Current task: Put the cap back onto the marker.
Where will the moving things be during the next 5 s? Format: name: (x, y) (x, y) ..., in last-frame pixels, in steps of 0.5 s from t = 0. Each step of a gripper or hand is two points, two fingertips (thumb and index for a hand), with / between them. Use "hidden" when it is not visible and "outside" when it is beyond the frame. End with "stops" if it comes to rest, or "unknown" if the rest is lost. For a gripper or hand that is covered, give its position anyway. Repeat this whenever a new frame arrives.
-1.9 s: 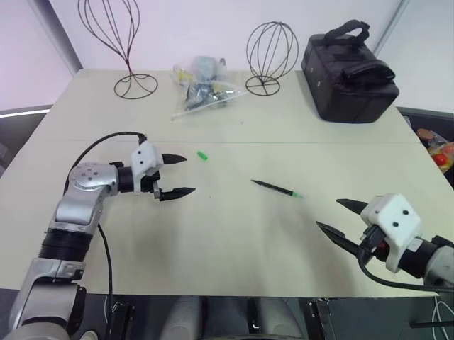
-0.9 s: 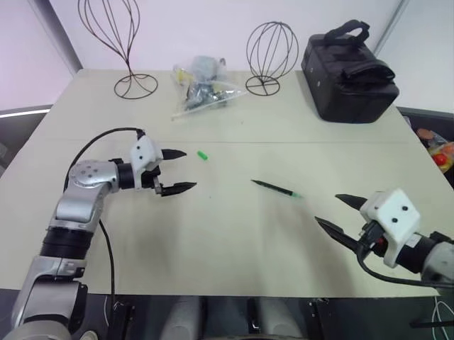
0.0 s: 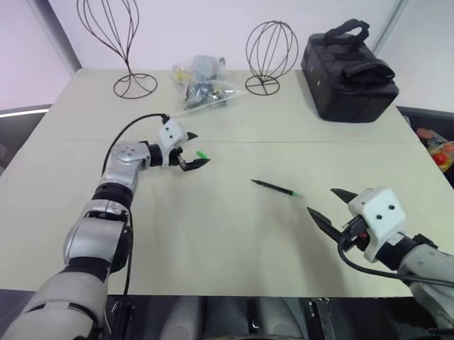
green marker cap: (202, 155) (202, 155) (202, 154) (204, 155) (205, 156) (207, 159) (208, 161) (210, 162) stops
left gripper: (198, 136)/(211, 159) (199, 141)/(212, 162) (198, 148)/(213, 167) (199, 151)/(215, 168) (201, 151)/(217, 168) (203, 153)/(216, 167) (200, 154)/(210, 166) (191, 150)/(200, 161) (181, 147)/(190, 156) (192, 149)/(199, 157) (204, 155)/(210, 165)
right gripper: (331, 189)/(306, 207) (337, 191)/(311, 207) (339, 193)/(313, 208) (340, 194)/(314, 209) (345, 194)/(318, 209) (347, 194)/(319, 209) (344, 193)/(316, 208) (337, 189)/(310, 204) (331, 186)/(303, 201) (328, 182)/(301, 197) (328, 181)/(301, 196)

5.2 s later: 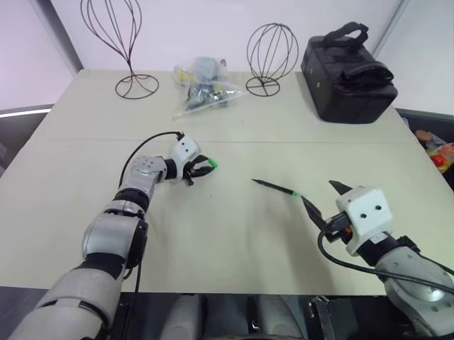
green marker cap: (213, 163) (219, 168) (223, 174) (225, 174) (225, 174) (227, 174) (228, 175) stops
left gripper: (209, 158)/(215, 168) (215, 165)/(219, 177) (216, 176)/(218, 189) (209, 166)/(214, 179) (214, 163)/(223, 186) (226, 166)/(232, 184) (231, 173)/(233, 180) (229, 171)/(230, 175) (229, 162)/(230, 168) (217, 169)/(222, 185) (226, 170)/(232, 189)
right gripper: (328, 181)/(301, 195) (327, 180)/(300, 195) (326, 178)/(299, 193) (325, 175)/(298, 190) (325, 174)/(298, 188) (326, 173)/(299, 189) (326, 174)/(299, 189) (325, 177)/(300, 192) (322, 186)/(301, 200) (314, 185)/(293, 200) (314, 184)/(292, 198)

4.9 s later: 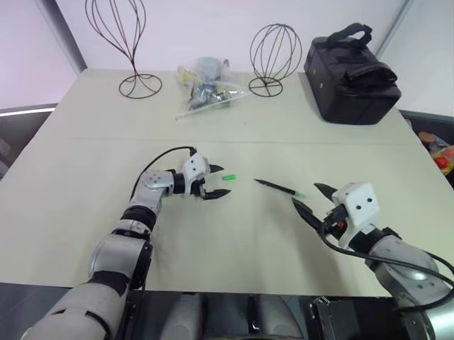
green marker cap: (227, 178) (230, 178) (228, 179) (222, 176) (215, 172) (210, 170) (206, 168) (203, 165) (203, 166) (217, 171) (229, 175)
left gripper: (224, 169)/(231, 191) (233, 176)/(236, 183) (231, 176)/(231, 181) (224, 173)/(225, 178) (218, 169)/(218, 175) (213, 167)/(214, 172) (209, 165)/(210, 170) (206, 161)/(206, 168) (206, 163)/(207, 169) (221, 168)/(221, 173) (233, 172)/(233, 178)
right gripper: (314, 183)/(292, 198) (314, 186)/(292, 198) (317, 186)/(293, 198) (308, 185)/(290, 200) (299, 185)/(287, 202) (296, 180)/(286, 198) (292, 179)/(281, 195) (287, 182)/(278, 196) (286, 192)/(284, 195) (288, 195)/(286, 200) (288, 190)/(286, 196)

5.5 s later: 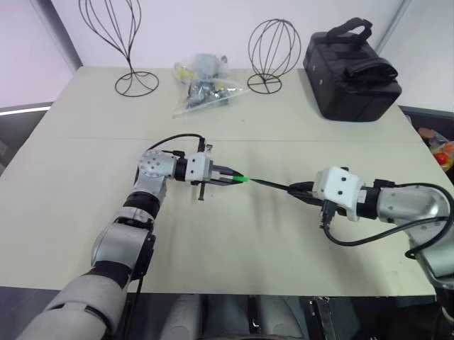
black marker: (279, 186) (277, 187) (277, 187) (277, 188) (277, 188) (277, 189) (276, 188) (273, 188) (271, 186) (271, 183) (269, 188)
right gripper: (289, 186)/(287, 192) (287, 186)/(285, 192) (287, 186)/(285, 193) (287, 187)/(285, 193) (287, 187)/(284, 194) (287, 188)/(284, 195) (286, 188)/(284, 194) (283, 187)/(281, 193) (281, 185)/(279, 192) (281, 183)/(279, 189) (279, 187)/(277, 194)
human hand: outside outside outside outside (414, 128)/(421, 140) (419, 132)/(423, 142) (434, 138)/(438, 145) (440, 139)/(443, 145) stops

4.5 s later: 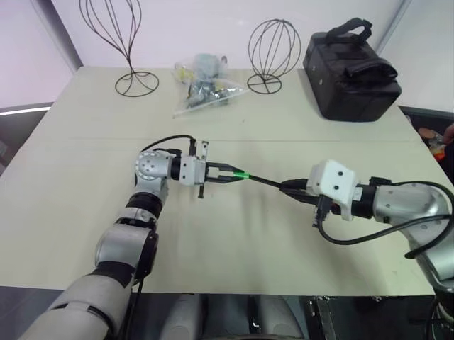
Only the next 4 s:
green marker cap: (241, 175) (240, 181) (239, 188) (233, 195) (248, 185) (279, 155) (330, 163) (327, 176) (321, 180)
black marker: (271, 183) (269, 188) (268, 195) (263, 201) (275, 194) (300, 171) (336, 186) (330, 197) (324, 200)
left gripper: (245, 172)/(245, 178) (244, 178)/(243, 184) (243, 185)/(242, 191) (251, 181)/(245, 201) (242, 164)/(241, 198) (226, 150)/(236, 178) (203, 141)/(225, 158) (195, 144)/(220, 159) (196, 148)/(221, 164)
right gripper: (281, 183)/(279, 189) (279, 187)/(277, 194) (277, 193)/(274, 200) (271, 199)/(269, 206) (284, 194)/(282, 201) (311, 176)/(306, 182) (341, 194)/(335, 196) (334, 206)/(328, 206) (328, 209)/(323, 210)

